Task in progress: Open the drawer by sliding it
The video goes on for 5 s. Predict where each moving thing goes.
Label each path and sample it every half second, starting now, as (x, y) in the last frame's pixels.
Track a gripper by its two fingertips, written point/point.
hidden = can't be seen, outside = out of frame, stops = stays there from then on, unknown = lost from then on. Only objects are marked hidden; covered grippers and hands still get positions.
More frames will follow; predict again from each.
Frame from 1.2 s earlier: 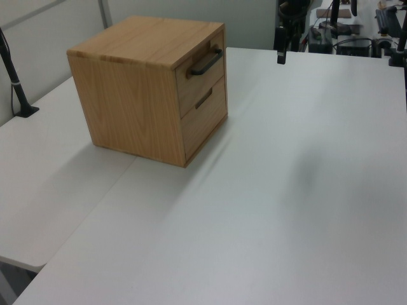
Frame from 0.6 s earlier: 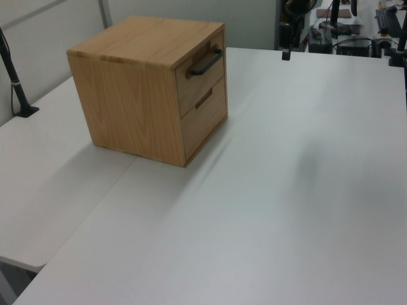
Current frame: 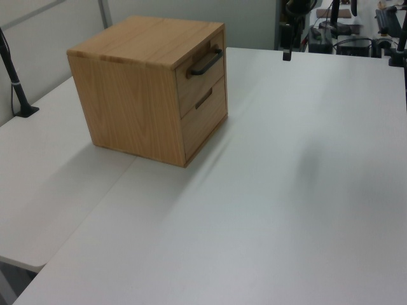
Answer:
gripper: (295, 49)/(287, 61) (296, 49)/(288, 61) (296, 48)/(288, 61) (296, 48)/(288, 61) (296, 48)/(288, 61) (294, 49)/(279, 58) (279, 45)/(252, 40) (251, 53)/(229, 41) (228, 63)/(210, 51) (219, 72)/(206, 63) (214, 70)/(207, 65)

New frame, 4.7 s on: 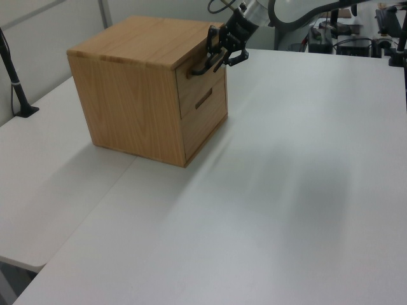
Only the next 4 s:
wooden drawer with black handle: (200, 72) (200, 72) (207, 74) (218, 77) (227, 79) stops
gripper: (215, 72)/(206, 65) (213, 70)/(207, 66) (222, 79)/(217, 75) (242, 77)/(236, 74) (265, 67)/(259, 63) (280, 75)/(273, 73) (303, 80)/(287, 78) (326, 45)/(316, 54) (320, 44)/(319, 57)

